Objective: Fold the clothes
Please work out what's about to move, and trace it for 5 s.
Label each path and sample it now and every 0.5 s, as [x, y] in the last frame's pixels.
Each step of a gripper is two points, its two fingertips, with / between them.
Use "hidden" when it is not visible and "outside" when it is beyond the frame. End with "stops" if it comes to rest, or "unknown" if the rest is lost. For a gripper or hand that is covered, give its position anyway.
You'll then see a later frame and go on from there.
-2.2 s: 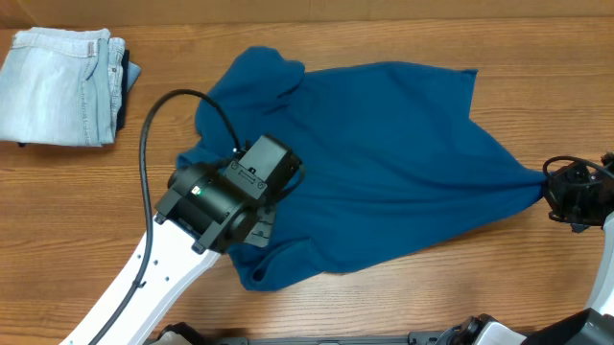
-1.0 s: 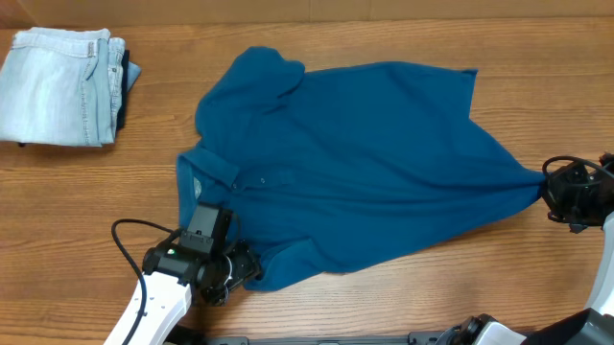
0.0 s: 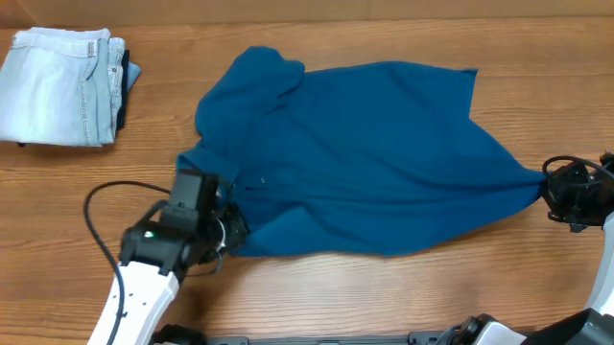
blue polo shirt: [344, 159] [341, 155] [337, 151] stops
robot's left gripper: [240, 228]/[241, 228] [217, 212]/[218, 211] [219, 210]/[220, 210] [219, 208]/[220, 208] [214, 205]/[215, 205] [214, 205]/[215, 205] [214, 206]/[215, 205] [214, 206]/[215, 205] [214, 206]/[215, 205] [214, 206]/[215, 205] [204, 214]/[217, 208]
robot's right gripper: [541, 188]/[541, 188] [544, 175]/[544, 176] [524, 162]/[524, 163] [508, 141]/[521, 157] [497, 146]/[509, 159] [482, 152]/[489, 162] [482, 125]/[486, 131] [467, 138]/[480, 154] [473, 144]/[485, 158] [466, 141]/[468, 143] [463, 121]/[468, 128]

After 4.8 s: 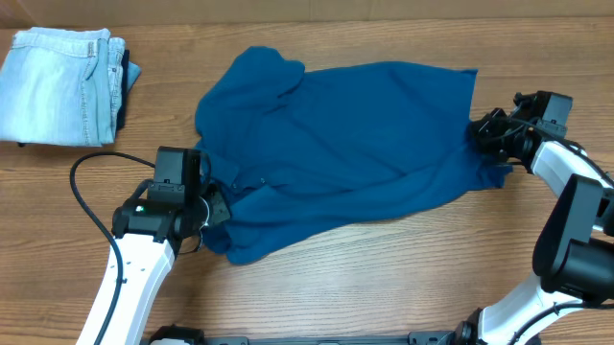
robot's left gripper: [213, 208]/[215, 207] [197, 212]/[214, 204] [221, 208]/[236, 203] [226, 180]/[245, 174] [183, 143]/[213, 138] [176, 155]/[208, 149] stops
robot's right gripper: [468, 125]/[468, 126] [460, 129]/[465, 138] [421, 153]/[430, 161] [347, 177]/[358, 176] [297, 211]/[312, 198] [278, 195]/[293, 181] [272, 210]/[286, 197] [273, 202]/[288, 188] [273, 207]/[285, 196] [280, 201]/[280, 201] [276, 180]/[277, 180]

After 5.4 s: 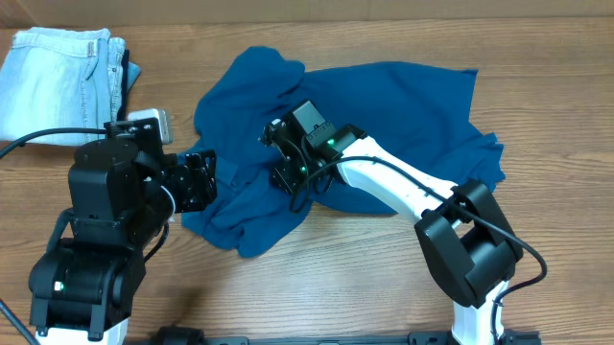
robot's left gripper: [175, 158]/[210, 152] [175, 158]/[210, 152] [175, 158]/[210, 152] [178, 157]/[212, 151] [178, 157]/[212, 151] [175, 169]/[210, 163] [204, 235]/[232, 224] [229, 255]/[256, 244] [239, 249]/[259, 240] [243, 251]/[244, 251] [209, 256]/[210, 256]
robot's right gripper: [273, 184]/[284, 175] [269, 190]/[282, 181] [263, 193]/[278, 180] [267, 188]/[271, 185] [281, 157]/[283, 157] [286, 164]/[304, 156] [366, 108]/[391, 114] [391, 106]/[415, 117] [391, 108]/[415, 117] [408, 115]/[437, 126] [450, 129]/[477, 146]

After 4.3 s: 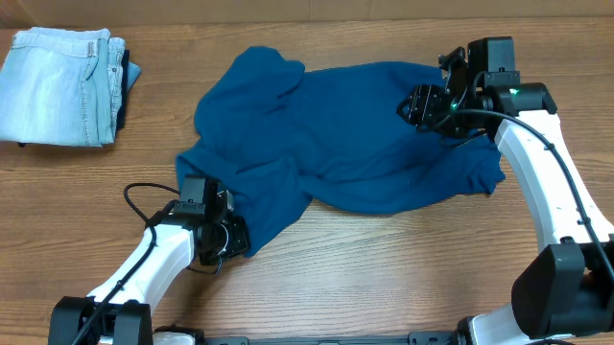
blue polo shirt: [333, 144] [329, 146] [323, 150] stops
robot's left gripper: [246, 247]/[247, 246] [223, 257]/[224, 257] [201, 253]/[202, 253] [195, 253]/[196, 252] [194, 253]/[195, 253] [194, 253]/[194, 253] [193, 253]/[194, 253] [193, 254]/[194, 253] [193, 254]/[194, 253] [193, 255]/[193, 255] [192, 258]/[193, 258]
robot's right gripper: [398, 111]/[424, 120] [443, 124]/[471, 140] [452, 149]/[479, 169] [455, 173]/[481, 197] [440, 178]/[458, 197] [492, 181]/[505, 201] [465, 191]/[474, 206] [471, 192]/[478, 201] [458, 190]/[463, 195] [473, 196]/[473, 197] [495, 181]/[496, 181]

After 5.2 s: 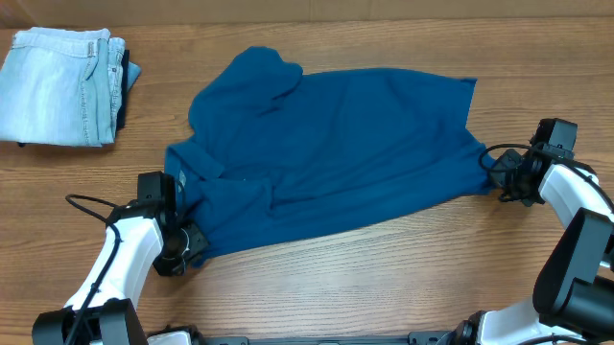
blue polo shirt: [320, 151] [320, 151] [320, 151] [320, 152] [321, 153] [322, 153] [322, 153] [322, 153] [331, 160] stops
robot's left gripper: [192, 258]/[192, 258] [190, 257]/[190, 257] [189, 257]/[190, 257] [189, 257]/[190, 256] [189, 257]/[190, 257] [189, 258]/[190, 258] [190, 245]/[191, 244] [192, 247]/[194, 245] [190, 253]/[193, 251] [186, 240]/[193, 236] [175, 209]/[192, 199]
robot's right gripper: [500, 178]/[501, 179] [482, 170]/[497, 183] [475, 196]/[483, 203] [497, 195]/[497, 196] [514, 168]/[519, 171] [483, 163]/[493, 173] [467, 158]/[472, 163] [465, 176]/[470, 182] [487, 200]/[492, 208] [489, 175]/[502, 192] [498, 137]/[515, 157]

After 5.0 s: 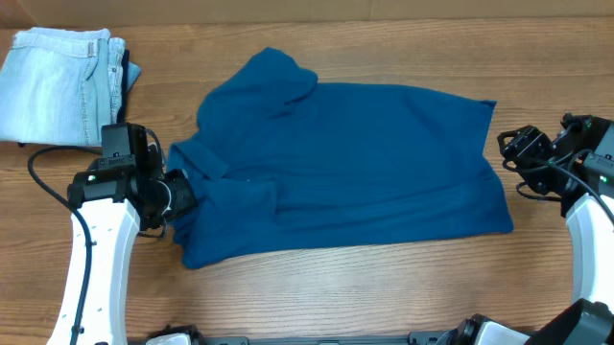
robot's left gripper: [175, 209]/[192, 199] [198, 183]/[220, 173] [207, 191]/[226, 182] [188, 184]/[209, 175] [197, 188]/[215, 180] [205, 186]/[216, 181] [209, 179]/[209, 179] [197, 159]/[197, 159] [181, 156]/[203, 148] [263, 150]/[282, 150] [264, 156]/[286, 157]
robot's right gripper: [498, 137]/[515, 157] [473, 138]/[494, 157] [472, 141]/[492, 160] [472, 141]/[492, 160] [472, 141]/[492, 160] [472, 141]/[492, 160] [472, 141]/[492, 160] [472, 141]/[492, 160] [472, 141]/[492, 160] [467, 143]/[491, 166] [463, 160]/[483, 182]

